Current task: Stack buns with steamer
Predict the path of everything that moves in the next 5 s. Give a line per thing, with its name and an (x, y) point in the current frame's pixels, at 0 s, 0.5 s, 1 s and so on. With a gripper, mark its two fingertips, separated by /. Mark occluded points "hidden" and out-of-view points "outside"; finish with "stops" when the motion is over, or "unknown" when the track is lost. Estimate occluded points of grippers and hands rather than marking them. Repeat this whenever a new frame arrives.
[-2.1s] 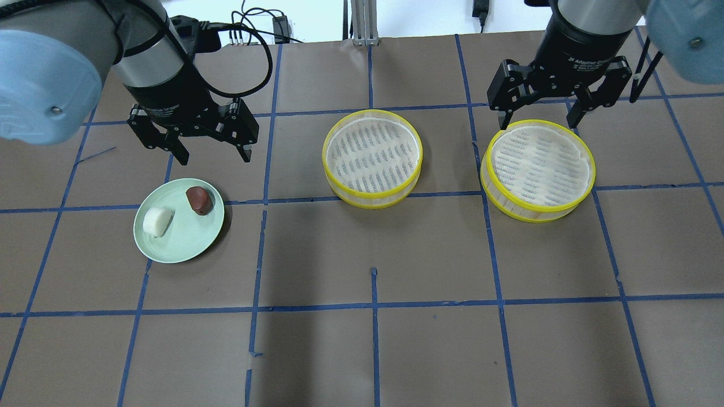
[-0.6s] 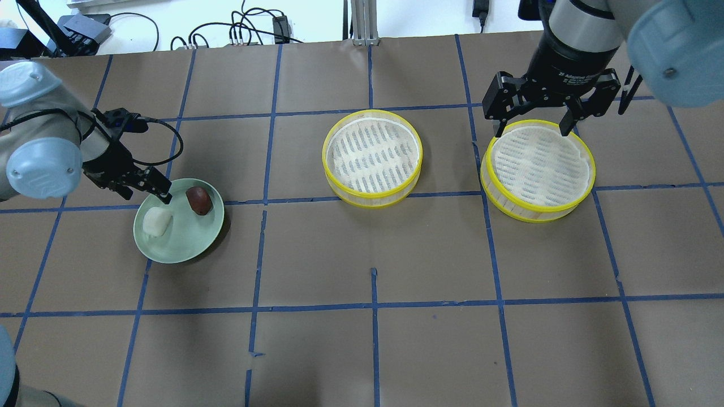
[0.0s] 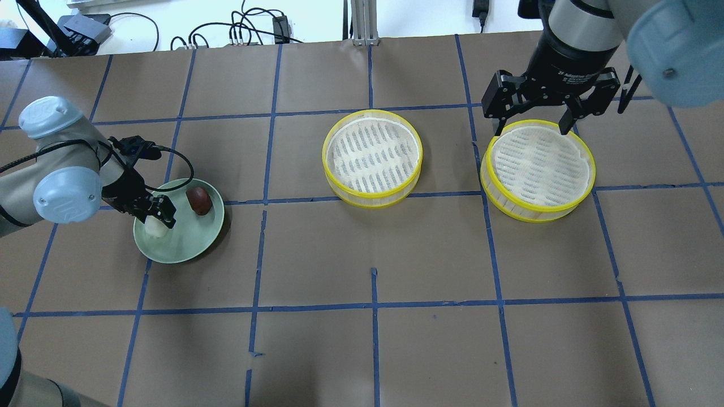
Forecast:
white bun: (157, 224) (161, 198) (191, 175) (269, 159) (347, 144) (366, 141) (365, 148) (369, 153) stops
yellow-rimmed steamer tray: (537, 171) (537, 171) (537, 171) (537, 171) (537, 171) (537, 171) (537, 171) (537, 171) (541, 169) (548, 166) (554, 162)
robot's left gripper: (146, 220)/(176, 225) (155, 217)/(159, 218) (188, 163)/(191, 163) (290, 140)/(293, 140) (351, 139)/(354, 139) (366, 144)/(377, 141) (359, 148)/(391, 139) (356, 145)/(389, 137) (314, 130)/(349, 123) (250, 135)/(285, 129) (198, 153)/(231, 149)
robot's right gripper: (498, 131)/(558, 130) (498, 131)/(559, 130) (507, 132)/(568, 131) (584, 131)/(642, 133) (606, 144)/(654, 145) (598, 159)/(640, 159) (590, 164)/(631, 164) (578, 156)/(617, 160) (573, 159)/(602, 163) (580, 164)/(591, 166) (605, 162)/(609, 162)

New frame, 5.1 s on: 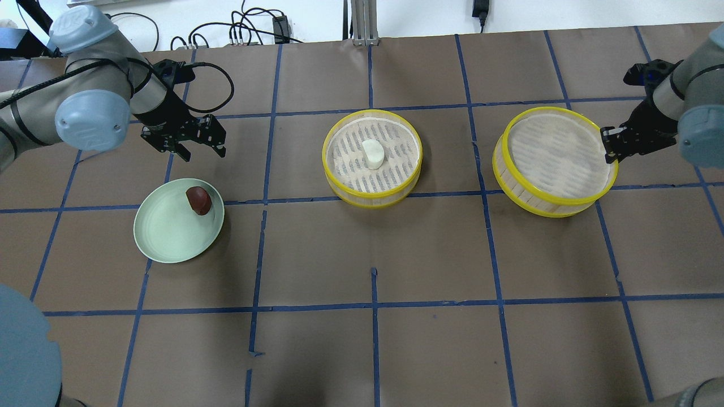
brown bun: (199, 200) (199, 200) (201, 201) (201, 202) (192, 198) (181, 175) (182, 166) (188, 162) stops
yellow-rimmed steamer tray: (555, 162) (507, 145) (428, 140) (399, 153) (394, 156) (390, 149) (383, 143) (374, 139) (371, 142) stops
robot's left gripper: (192, 159)/(224, 154) (177, 184)/(210, 182) (175, 204)/(206, 201) (182, 207)/(209, 203) (190, 199)/(194, 199) (178, 177)/(180, 176) (184, 162)/(187, 162) stops
robot's right gripper: (608, 159)/(612, 159) (562, 137)/(566, 137) (481, 133)/(486, 133) (455, 148)/(459, 148) (452, 150)/(456, 150) (444, 144)/(449, 144) (438, 134)/(442, 134) (426, 135)/(430, 136) (422, 143)/(426, 143) stops

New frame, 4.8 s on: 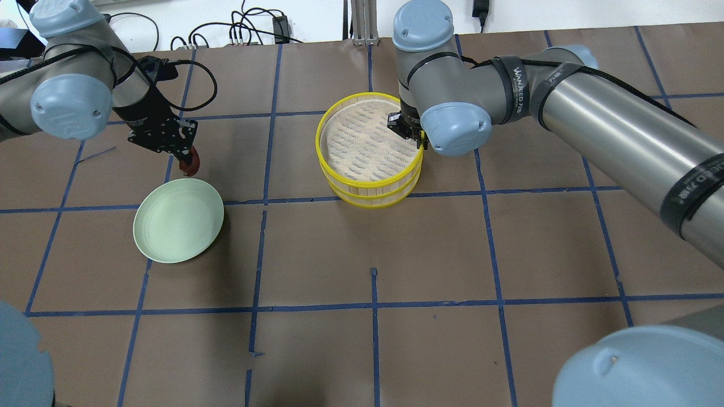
brown bun: (189, 162) (189, 162) (189, 162) (193, 146) (267, 129) (309, 128) (347, 130) (371, 135) (375, 143) stops
robot's left gripper: (187, 161)/(190, 161) (187, 161)/(190, 161) (187, 162)/(189, 161) (190, 147)/(193, 147) (258, 124)/(261, 123) (343, 139)/(346, 138) (374, 135)/(376, 134) (362, 128)/(391, 118) (343, 115)/(384, 100) (309, 106)/(352, 91) (196, 130)/(251, 124)
robot's right gripper: (422, 144)/(426, 144) (423, 144)/(427, 144) (416, 143)/(432, 144) (416, 128)/(447, 130) (467, 113)/(518, 117) (502, 115)/(561, 119) (500, 112)/(559, 118) (500, 112)/(559, 117) (497, 111)/(556, 116) (496, 112)/(556, 117) (495, 120)/(556, 123)

